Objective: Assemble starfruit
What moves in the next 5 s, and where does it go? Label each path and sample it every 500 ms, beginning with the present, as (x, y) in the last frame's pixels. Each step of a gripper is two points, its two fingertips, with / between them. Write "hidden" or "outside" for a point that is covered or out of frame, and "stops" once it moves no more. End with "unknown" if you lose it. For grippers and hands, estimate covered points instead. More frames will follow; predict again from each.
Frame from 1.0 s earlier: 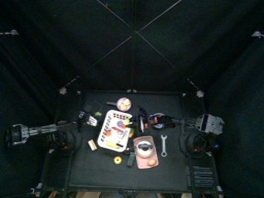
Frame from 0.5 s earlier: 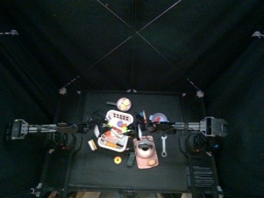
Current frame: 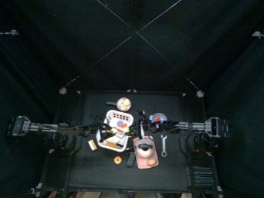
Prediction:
green toy starfruit half: (114, 131) (115, 133) (115, 135) (115, 136) (114, 136) stops
green toy starfruit half: (126, 129) (124, 131) (121, 132) (119, 133) (117, 133) (116, 134) stops
left gripper: (113, 129)/(114, 133) (114, 131)/(114, 136) (115, 133)/(114, 138) (115, 134)/(114, 138) (114, 134)/(113, 139) stops
right gripper: (127, 127)/(126, 133) (124, 128)/(125, 134) (121, 130)/(123, 135) (119, 130)/(121, 135) (117, 131)/(119, 136) (116, 132)/(118, 137) stops

